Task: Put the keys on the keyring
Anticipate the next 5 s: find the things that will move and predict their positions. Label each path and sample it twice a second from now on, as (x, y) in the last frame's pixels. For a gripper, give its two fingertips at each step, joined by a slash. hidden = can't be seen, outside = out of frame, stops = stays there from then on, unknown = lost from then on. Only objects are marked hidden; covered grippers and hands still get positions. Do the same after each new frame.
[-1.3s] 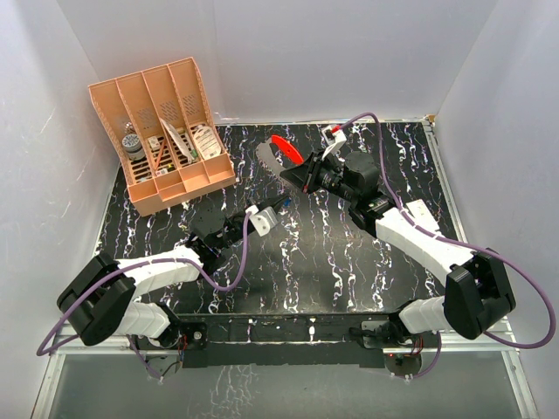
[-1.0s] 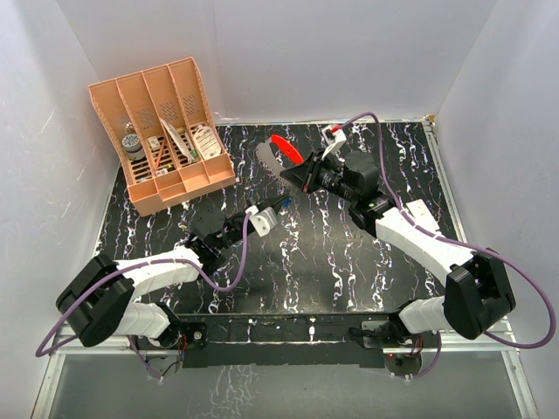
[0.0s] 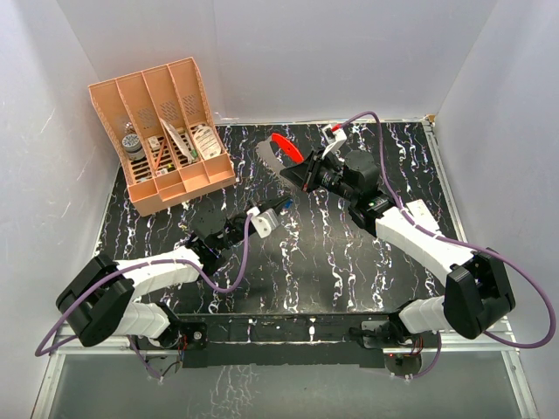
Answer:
large metal keyring with red grip: (279, 161) (279, 160) (279, 159) (277, 157) (277, 152) (277, 149) (277, 150) (277, 153) (278, 154) stops
key with blue head: (288, 203) (286, 203) (282, 202) (279, 198) (278, 195) (283, 192) (283, 192) (285, 191) (285, 192) (284, 195) (283, 200)
robot's left gripper: (291, 196)/(292, 197) (289, 197)/(290, 198) (284, 195)/(285, 197) (279, 190)/(280, 191) (276, 187)/(280, 192) (270, 185)/(281, 196) (279, 195)/(281, 198) (281, 191)/(290, 201) (283, 186)/(292, 196) (284, 187)/(292, 196) (280, 183)/(288, 190)
robot's right gripper: (282, 170)/(282, 170) (282, 169)/(283, 169) (281, 170)/(282, 170) (278, 166)/(279, 165) (277, 160)/(277, 160) (277, 158)/(277, 158) (277, 158)/(277, 158) (277, 161)/(278, 161) (277, 162)/(278, 162) (275, 163)/(276, 163) (274, 165)/(274, 165)

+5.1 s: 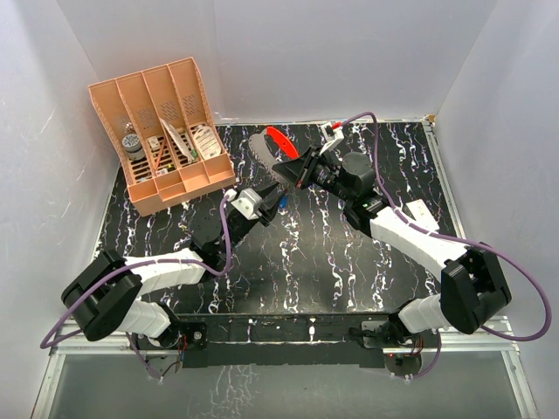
large metal keyring with red grip: (274, 157) (274, 157) (273, 158) (272, 159) (269, 176) (263, 202) (279, 174) (285, 180) (299, 178) (299, 183) (299, 187)
key with blue head: (283, 201) (281, 198) (280, 196) (280, 195) hidden hidden hidden (280, 175) (287, 175) (290, 177) (292, 179)
robot's left gripper: (280, 183)/(287, 189) (280, 183)/(283, 186) (282, 186)/(283, 187) (278, 184)/(279, 185) (271, 178)/(273, 178) (263, 171)/(264, 171) (270, 155)/(271, 155) (281, 160)/(282, 160) (288, 160)/(289, 160) (289, 163)/(291, 163) (293, 165)/(294, 164)
robot's right gripper: (273, 165)/(274, 165) (273, 166)/(274, 166) (273, 167)/(274, 167) (273, 167)/(274, 166) (282, 162)/(286, 161) (302, 158)/(308, 155) (299, 177)/(305, 173) (299, 183)/(304, 180) (293, 191)/(298, 188) (292, 196)/(298, 194) (291, 189)/(297, 187)

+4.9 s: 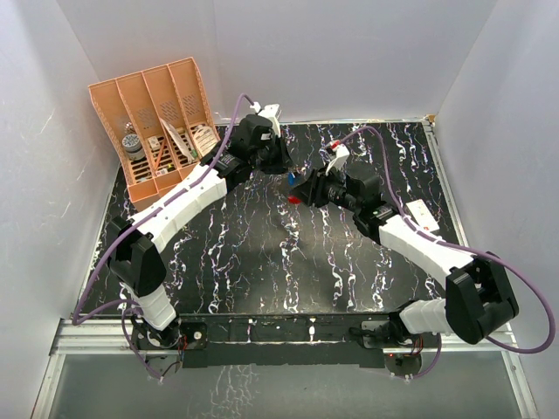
robot's right gripper: (291, 189)/(297, 187) (292, 180)/(297, 178) (293, 178)/(297, 177) (296, 176)/(298, 175) (302, 177)/(303, 177) (304, 178)/(309, 176) (299, 185)/(304, 182) (295, 183)/(300, 180) (296, 179)/(301, 176) (300, 174)/(302, 172) (300, 174)/(301, 173)

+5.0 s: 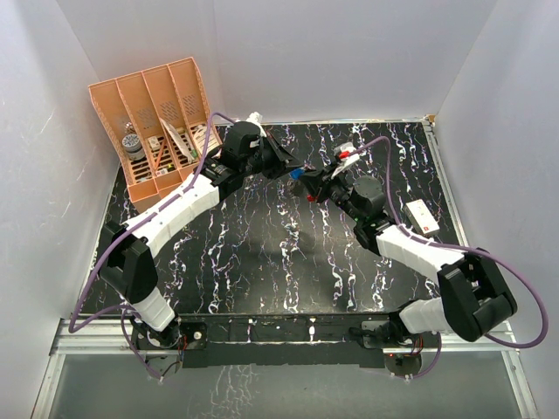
large metal keyring with red grip: (303, 186) (305, 183) (303, 178) (302, 175) (303, 175) (305, 172) (305, 177) (304, 178) stops
key with blue head: (297, 173) (304, 176) (310, 174) (311, 170) (312, 167) (313, 165) (314, 166) (314, 168) (314, 171) stops
robot's left gripper: (301, 164)/(302, 163) (299, 168)/(300, 167) (298, 171)/(299, 170) (303, 170)/(304, 170) (307, 172)/(307, 172) (309, 172)/(310, 171) (310, 172)/(310, 171) (310, 171)/(310, 171) (311, 175)/(312, 175) (311, 178)/(311, 178) (309, 181)/(309, 181)
robot's right gripper: (301, 174)/(302, 173) (309, 177)/(310, 177) (313, 173)/(314, 173) (314, 171)/(315, 170) (314, 168)/(315, 167) (315, 167)/(316, 166) (315, 167)/(316, 167) (314, 170)/(315, 169) (315, 171)/(316, 170) (314, 173)/(315, 172) (311, 174)/(312, 173)

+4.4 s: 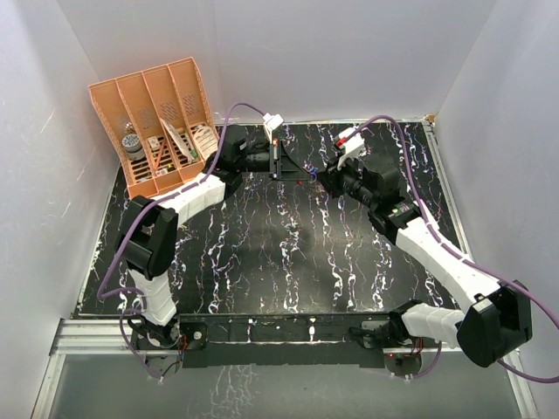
key with blue head: (314, 173) (311, 172) (309, 172) (307, 172) (305, 173) (303, 174) (305, 184) (304, 186) (310, 183) (313, 173) (315, 165)
robot's left gripper: (311, 178)/(311, 178) (309, 179)/(310, 179) (309, 181)/(309, 181) (307, 180)/(308, 180) (305, 179)/(306, 179) (301, 178)/(302, 177) (301, 188)/(301, 188) (301, 188)/(302, 188) (299, 184)/(300, 184) (291, 178)/(292, 178) (284, 178)/(284, 178)
robot's right gripper: (314, 173)/(316, 172) (311, 172)/(312, 171) (310, 174)/(311, 173) (307, 173)/(308, 172) (303, 171)/(304, 170) (299, 169)/(300, 168) (301, 180)/(302, 179) (300, 183)/(301, 182) (308, 181)/(309, 179) (309, 171)/(311, 170) (310, 158)/(311, 156)

